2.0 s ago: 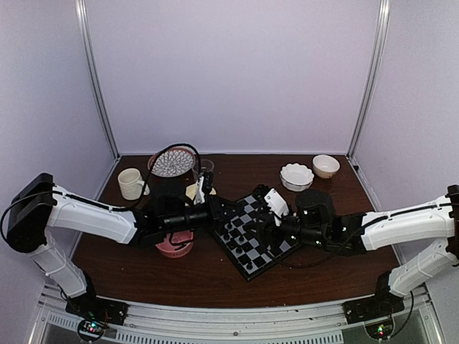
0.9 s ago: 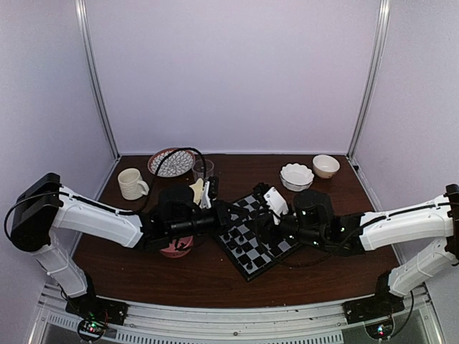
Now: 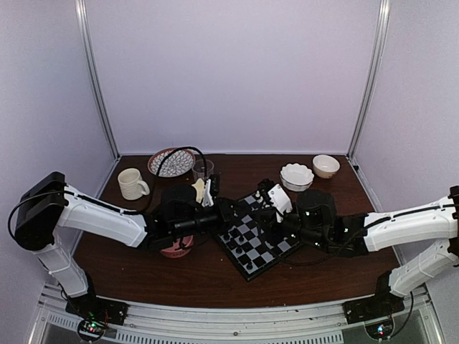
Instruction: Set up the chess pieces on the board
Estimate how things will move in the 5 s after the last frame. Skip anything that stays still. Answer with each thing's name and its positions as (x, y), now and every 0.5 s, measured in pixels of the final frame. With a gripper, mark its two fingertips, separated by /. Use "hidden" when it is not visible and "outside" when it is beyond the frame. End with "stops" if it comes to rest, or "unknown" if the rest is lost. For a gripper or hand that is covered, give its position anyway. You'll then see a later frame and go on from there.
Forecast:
black chess pawn: hidden hidden (192, 223) (201, 234) (208, 241) (211, 242) (208, 241) (207, 236) (206, 235) (207, 235) hidden
robot's left gripper: (249, 211)/(251, 208) (219, 202)/(229, 197) (180, 202)/(192, 213) (199, 224)/(203, 244) (207, 233)/(208, 252) (207, 240)/(207, 249) (204, 241)/(205, 247) (205, 237)/(205, 242) (205, 234)/(206, 240) (195, 222)/(202, 247) (170, 210)/(189, 237)
robot's right gripper: (253, 214)/(254, 214) (257, 212)/(258, 212) (249, 207)/(250, 206) (235, 236)/(236, 236) (213, 245)/(214, 244) (209, 244)/(210, 244) (209, 240)/(214, 237) (204, 240)/(209, 237) (204, 240)/(206, 238) (219, 235)/(220, 235) (243, 226)/(244, 225)

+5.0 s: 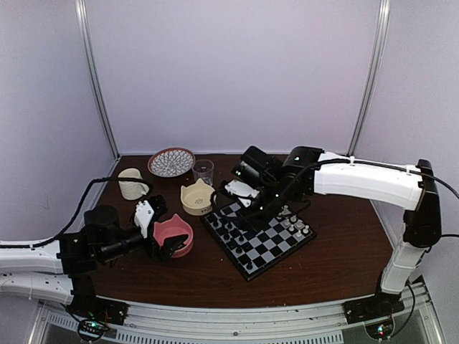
robot's left gripper: (167, 211)/(187, 236) (147, 216)/(170, 232) (146, 221)/(170, 237) (148, 221)/(172, 237) (148, 221)/(172, 238) (149, 221)/(173, 237) (147, 221)/(170, 231) (159, 227)/(174, 233) (176, 235)/(189, 241) (180, 239)/(189, 243) (179, 230)/(180, 231)
robot's right gripper: (243, 228)/(245, 227) (252, 241)/(253, 240) (253, 248)/(254, 246) (253, 250)/(254, 248) (253, 253)/(255, 251) (251, 255)/(255, 249) (249, 238)/(256, 230) (259, 232)/(267, 225) (260, 220)/(269, 214) (262, 216)/(271, 210) (264, 215)/(273, 208)

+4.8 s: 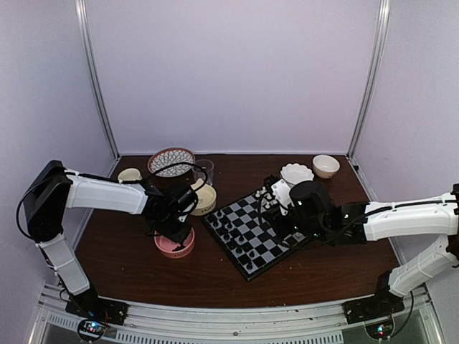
black chess pawn: (176, 249) (176, 249) (176, 249) hidden hidden (175, 249) (186, 251) (192, 246) (193, 240) (191, 237) hidden
black chess piece: (181, 247) (181, 247) (181, 247) hidden hidden (191, 239) (191, 239) hidden hidden (187, 231) hidden
robot's left gripper: (180, 236)/(181, 237) (177, 230)/(177, 230) (164, 245)/(164, 245) (175, 252)/(175, 252) (192, 250)/(192, 250) (187, 233)/(190, 235) (179, 232)/(192, 238) (182, 234)/(191, 237) (182, 231)/(186, 233) (181, 229)/(183, 230) (183, 234)/(192, 237)

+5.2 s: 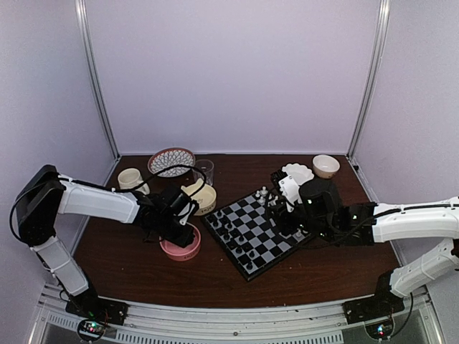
black chess pawn: hidden hidden (190, 233) (206, 226) (224, 219) (234, 221) (238, 223) (236, 222) (221, 215) (202, 222) (205, 236)
robot's left gripper: (186, 238)/(192, 241) (192, 236)/(196, 238) (188, 233)/(191, 234) (195, 219)/(197, 218) (224, 222)/(225, 221) (232, 223)/(233, 221) (235, 225)/(236, 223) (236, 225)/(236, 223) (215, 214)/(220, 214) (202, 223)/(208, 248) (207, 245)/(204, 274)
robot's right gripper: (267, 209)/(276, 203) (267, 209)/(276, 203) (266, 210)/(275, 203) (253, 219)/(262, 211) (238, 233)/(247, 221) (230, 238)/(241, 224) (234, 231)/(239, 225) (239, 226)/(240, 224) (251, 227)/(252, 226) (241, 241)/(242, 240) (221, 270)/(222, 269)

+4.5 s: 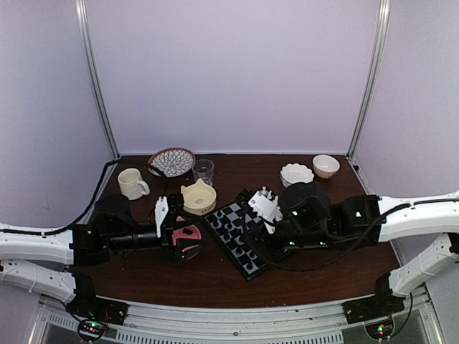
black chess pawn: (202, 221) (205, 235) (207, 250) (210, 265) (210, 265) (210, 266) (209, 261) (204, 247) (202, 242) (202, 243) hidden
robot's left gripper: (202, 220)/(209, 243) (207, 243)/(204, 273) (209, 257)/(204, 283) (209, 263)/(204, 281) (208, 263)/(204, 278) (207, 266)/(205, 272) (210, 258)/(209, 264) (209, 244)/(209, 250) (207, 243)/(207, 249) (206, 243)/(206, 249) (203, 239)/(205, 262)
robot's right gripper: (242, 239)/(243, 237) (222, 270)/(223, 268) (212, 273)/(212, 272) (209, 271)/(209, 270) (208, 271)/(209, 270) (208, 273)/(209, 271) (213, 262)/(220, 254) (213, 246)/(220, 242) (209, 246)/(210, 245) (206, 249)/(207, 249) (221, 243)/(222, 243)

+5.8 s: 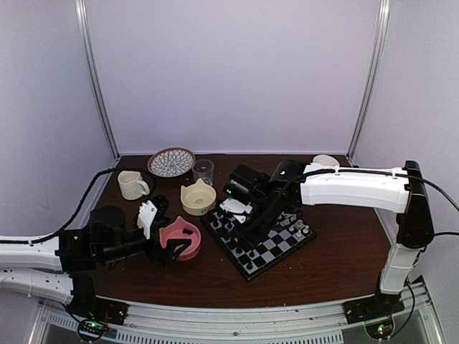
robot's left gripper: (170, 220)/(190, 241) (155, 226)/(179, 241) (151, 228)/(175, 239) (151, 229)/(175, 240) (151, 229)/(175, 241) (153, 230)/(177, 242) (157, 227)/(177, 235) (172, 223)/(186, 232) (181, 221)/(188, 237) (183, 234)/(185, 244) (186, 230)/(187, 242)
robot's right gripper: (242, 244)/(243, 243) (255, 250)/(256, 249) (259, 257)/(260, 256) (260, 259)/(261, 257) (261, 259)/(262, 258) (259, 261)/(263, 256) (258, 240)/(265, 232) (263, 216)/(271, 208) (275, 214)/(286, 206) (271, 215)/(281, 208) (270, 217)/(281, 209)

